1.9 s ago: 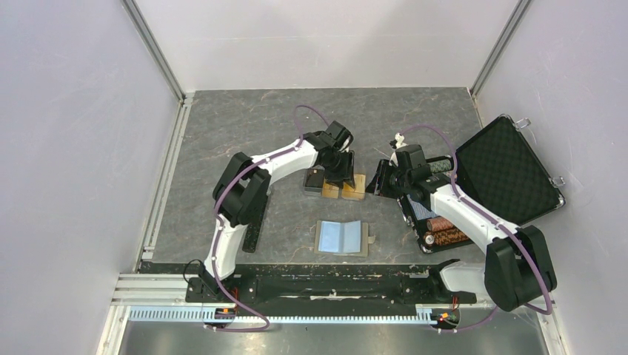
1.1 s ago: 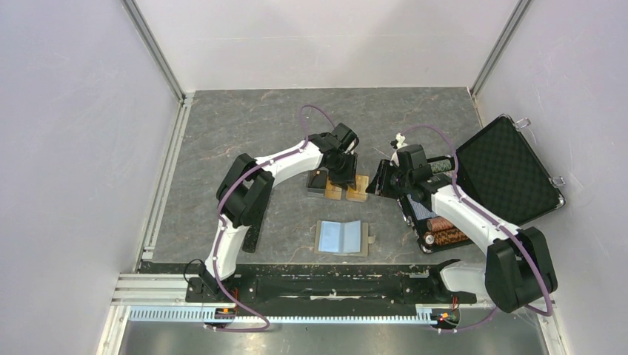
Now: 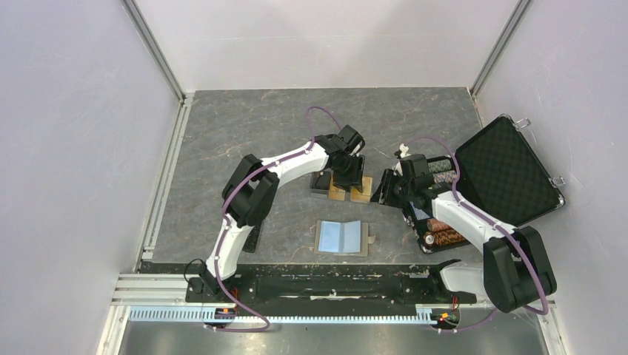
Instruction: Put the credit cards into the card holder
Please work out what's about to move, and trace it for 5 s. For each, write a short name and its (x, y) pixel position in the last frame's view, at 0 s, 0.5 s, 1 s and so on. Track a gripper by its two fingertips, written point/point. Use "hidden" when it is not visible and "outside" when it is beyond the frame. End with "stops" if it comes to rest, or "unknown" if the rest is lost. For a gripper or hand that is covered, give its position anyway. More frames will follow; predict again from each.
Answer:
robot's left gripper: (351, 190)/(361, 191) (349, 189)/(360, 190) (362, 189)/(362, 189) (363, 187)/(366, 187) (366, 188)/(366, 188) (372, 184)/(375, 183) (355, 185)/(368, 185) (359, 189)/(365, 189) (365, 188)/(365, 188) (373, 182)/(374, 182) (375, 185)/(375, 185)
robot's right gripper: (372, 199)/(379, 201) (368, 201)/(377, 203) (365, 202)/(374, 204) (366, 203)/(374, 205) (369, 201)/(378, 203) (375, 189)/(384, 190) (377, 188)/(387, 190) stops

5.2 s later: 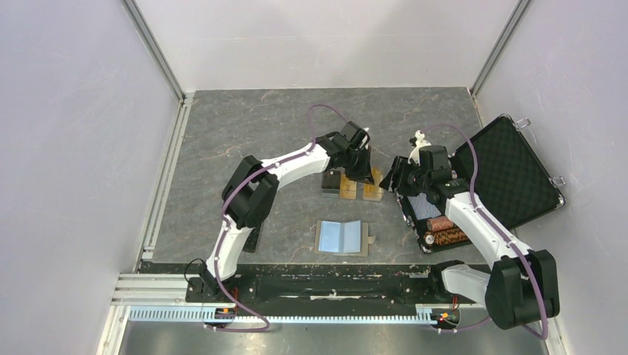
orange credit card: (373, 181) (341, 164) (340, 188) (336, 190) (345, 205) (348, 227) (347, 233) (345, 236) (342, 237) (337, 238) (333, 240)
robot's left gripper: (373, 182)/(373, 182) (339, 167)/(339, 167) (336, 191)/(336, 191) (332, 194)/(336, 191) (310, 218)/(319, 214) (311, 237)/(315, 237) (314, 242)/(316, 242) stops
robot's right gripper: (381, 184)/(392, 186) (365, 169)/(380, 170) (349, 189)/(353, 191) (343, 190)/(343, 190) (355, 212)/(355, 212) (352, 228)/(352, 228) (354, 234)/(354, 234) (349, 237)/(349, 237) (347, 239)/(347, 239) (340, 240)/(340, 240) (332, 240)/(341, 241)

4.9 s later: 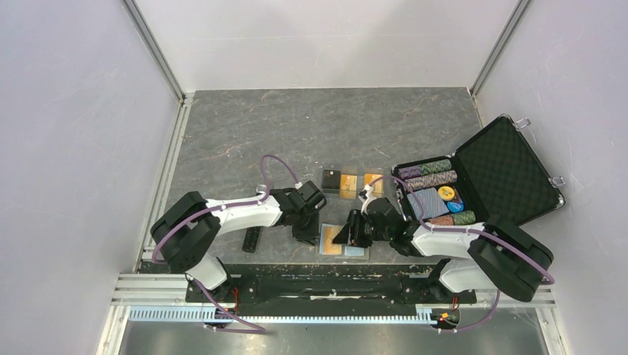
robot's left gripper: (315, 243)/(319, 243) (306, 231)/(322, 229) (311, 233)/(324, 231) (318, 214)/(331, 212) (337, 183)/(350, 181) (359, 186)/(371, 184) (364, 192)/(371, 191) stops
robot's right gripper: (333, 241)/(340, 242) (330, 233)/(351, 233) (343, 229)/(365, 227) (353, 242)/(362, 242) (352, 205)/(373, 206) (373, 194)/(392, 199) (376, 196)/(394, 200) (376, 198)/(395, 201) stops

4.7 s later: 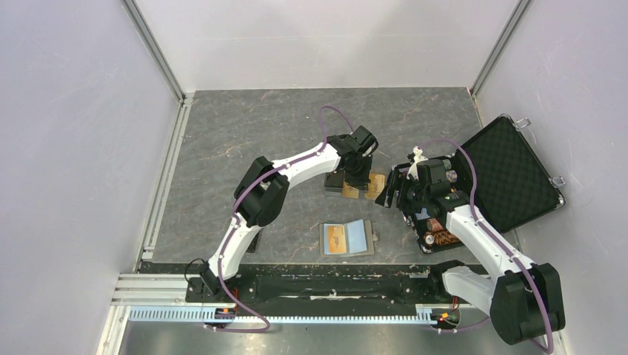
robot's left gripper: (367, 191)/(367, 191) (363, 189)/(374, 190) (367, 190)/(374, 191) (376, 188)/(376, 188) (377, 186)/(377, 186) (375, 190)/(378, 191) (360, 187)/(374, 189) (350, 177)/(364, 177) (354, 182)/(368, 181) (363, 185)/(374, 184) (369, 185)/(369, 185)
robot's right gripper: (377, 200)/(396, 204) (377, 201)/(396, 204) (377, 201)/(396, 204) (377, 201)/(396, 204) (377, 201)/(396, 204) (377, 201)/(396, 204) (379, 201)/(398, 204) (387, 175)/(390, 175) (385, 181)/(385, 181) (386, 188)/(386, 188) (386, 188)/(386, 188)

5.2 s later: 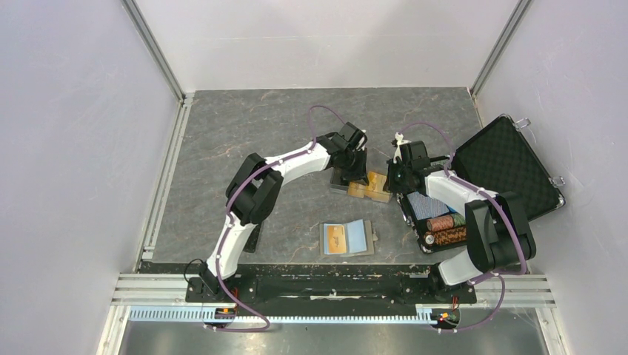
orange credit card: (378, 183) (373, 180) (373, 179) (377, 184) (378, 184) (375, 184) (373, 182) (362, 177) (359, 177) (362, 168) (360, 166)
robot's left gripper: (367, 183)/(367, 183) (367, 177)/(367, 177) (369, 179)/(369, 179) (362, 185)/(369, 185) (362, 186)/(371, 186) (369, 185)/(369, 185) (367, 181)/(367, 181) (359, 172)/(359, 172) (358, 175)/(358, 175) (359, 167)/(359, 167) (355, 164)/(355, 164)
robot's right gripper: (386, 188)/(386, 188) (386, 189)/(386, 189) (388, 188)/(391, 188) (387, 188)/(391, 188) (385, 186)/(385, 186) (384, 186)/(384, 186) (388, 185)/(388, 185) (388, 186)/(388, 186) (373, 182)/(390, 184) (365, 177)/(373, 179) (370, 179)/(371, 179)

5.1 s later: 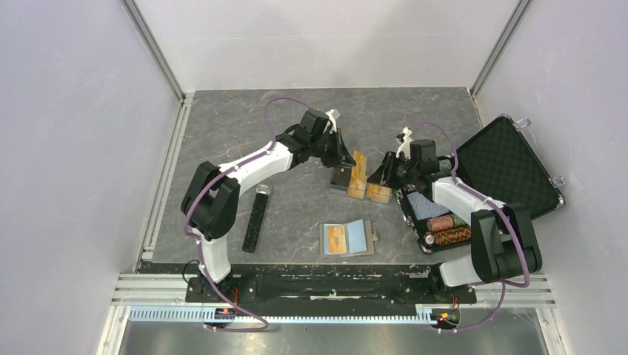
orange credit card: (359, 166) (360, 175) (361, 175) (360, 169) (362, 175) (359, 177) (356, 172) (353, 166) (343, 176) (333, 200) (339, 227)
robot's left gripper: (355, 164)/(355, 164) (358, 175)/(358, 175) (359, 172)/(359, 172) (357, 166)/(357, 166) (358, 177)/(358, 177) (357, 178)/(357, 178) (352, 186)/(352, 186) (348, 170)/(348, 170) (342, 173)/(342, 173) (325, 214)/(325, 214) (335, 229)/(335, 229)
robot's right gripper: (369, 179)/(374, 181) (362, 182)/(378, 186) (368, 179)/(368, 179) (368, 179)/(376, 181) (367, 179)/(382, 182) (369, 180)/(382, 183) (363, 177)/(379, 181) (358, 173)/(372, 177) (360, 174)/(374, 177) (357, 200)/(366, 199) (364, 230)/(365, 230)

